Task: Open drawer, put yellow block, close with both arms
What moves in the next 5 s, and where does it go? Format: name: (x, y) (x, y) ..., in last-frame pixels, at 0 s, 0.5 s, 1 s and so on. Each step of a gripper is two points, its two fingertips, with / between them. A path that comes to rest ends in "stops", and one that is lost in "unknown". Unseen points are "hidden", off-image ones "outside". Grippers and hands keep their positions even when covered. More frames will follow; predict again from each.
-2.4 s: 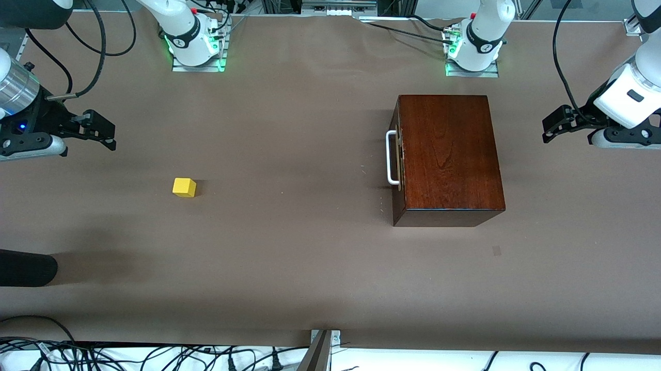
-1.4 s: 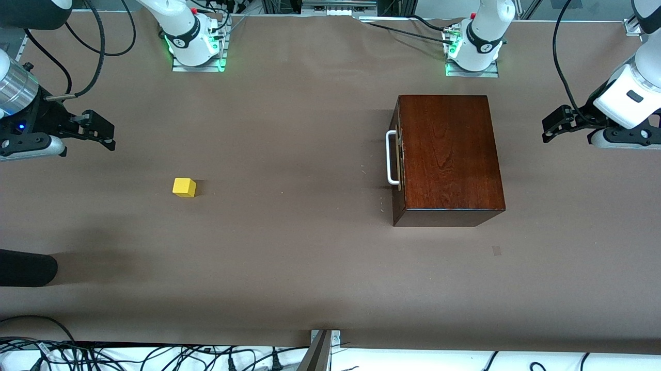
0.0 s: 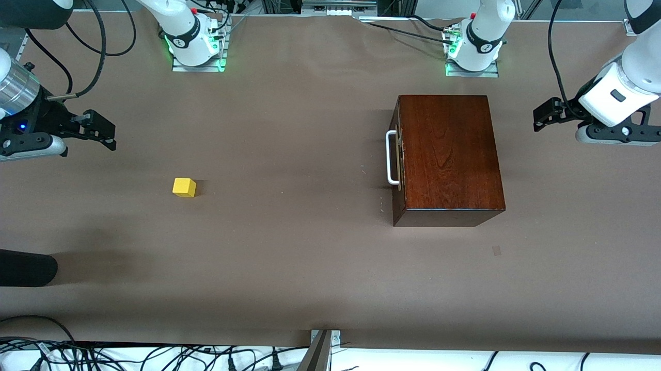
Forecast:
wooden drawer with white handle: (440, 159) (440, 159) (440, 159) (440, 159) (440, 159) (440, 159) (440, 159) (440, 159) (440, 159) (436, 159) (422, 159)
robot's left gripper: (536, 126)/(577, 128) (532, 123)/(573, 125) (499, 144)/(541, 151) (457, 146)/(498, 153) (395, 157)/(431, 160) (367, 157)/(399, 160) (364, 163)/(394, 164) (363, 163)/(390, 162) (361, 165)/(389, 163) (356, 166)/(383, 164) (345, 165)/(373, 164)
robot's right gripper: (68, 153)/(113, 147) (68, 153)/(113, 147) (68, 153)/(113, 147) (68, 152)/(113, 147) (68, 153)/(112, 148) (69, 153)/(113, 148) (81, 154)/(123, 149) (117, 163)/(154, 158) (137, 172)/(171, 169) (150, 178)/(181, 176) (157, 184)/(186, 184)

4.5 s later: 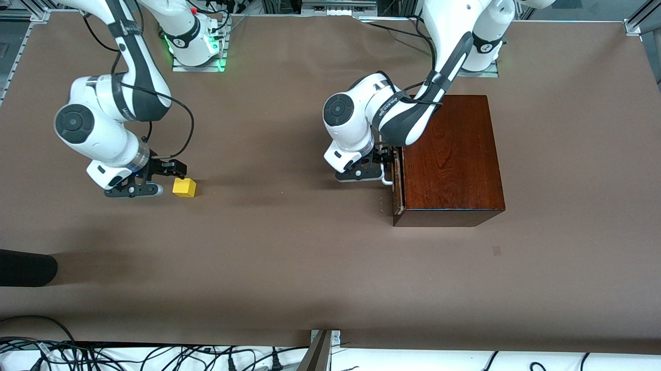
yellow block: (184, 188) (184, 188) (184, 188) (184, 188) (184, 188) (183, 188) (179, 186) (177, 164) (241, 141) (310, 127) (367, 114)
wooden drawer with white handle: (436, 159) (421, 159) (413, 159) stops
robot's left gripper: (355, 166)/(383, 164) (342, 165)/(370, 164) (332, 165)/(360, 164) (331, 162)/(359, 162) (332, 158)/(360, 158) (334, 148)/(363, 147) (393, 157)/(431, 153) (494, 148)/(537, 151) (509, 129)/(552, 134) (526, 133)/(569, 137) (525, 133)/(568, 137)
robot's right gripper: (151, 178)/(181, 176) (158, 185)/(186, 184) (164, 189)/(191, 190) (166, 188)/(193, 188) (172, 187)/(193, 188) (176, 189)/(191, 189) (170, 189)/(187, 188) (162, 164)/(182, 162) (230, 140)/(250, 131) (303, 132)/(317, 117) (366, 121)/(372, 105)

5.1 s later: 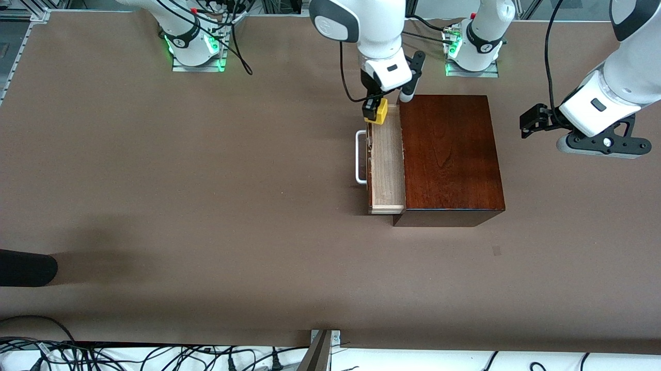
yellow block: (377, 111) (386, 119) (386, 128) (385, 133) (384, 138) stops
robot's left gripper: (524, 133)/(567, 137) (524, 133)/(567, 137) (526, 134)/(569, 138) (526, 134)/(569, 138) (526, 134)/(569, 138) (526, 134)/(568, 138) (524, 133)/(567, 137) (522, 133)/(564, 137) (480, 117)/(519, 127) (403, 103)/(433, 127) (333, 127)/(350, 156)
robot's right gripper: (372, 119)/(378, 104) (385, 125)/(388, 110) (385, 134)/(387, 120) (384, 139)/(385, 125) (383, 143)/(384, 128) (382, 148)/(383, 134) (384, 151)/(385, 127) (385, 147)/(389, 121) (284, 186)/(312, 155) (142, 185)/(183, 160) (97, 146)/(138, 135)

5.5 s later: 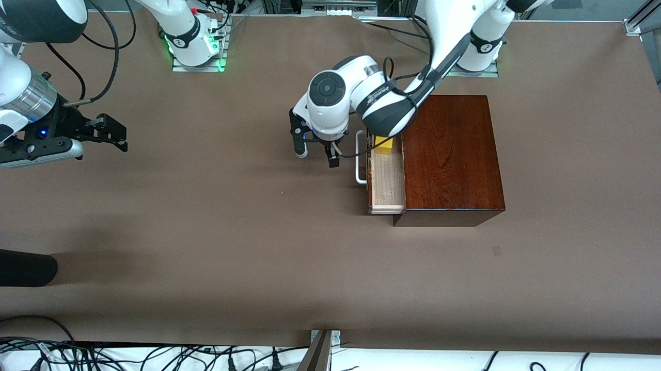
wooden drawer with white handle: (409, 159) (409, 159) (426, 159) (440, 159) stops
robot's left gripper: (327, 132)/(333, 160) (348, 145)/(347, 173) (369, 146)/(369, 174) (384, 150)/(385, 178) (377, 152)/(381, 179) (382, 150)/(403, 176) (452, 177)/(487, 200) (529, 183)/(568, 198) (553, 143)/(595, 146) (546, 132)/(587, 134) (545, 133)/(587, 135)

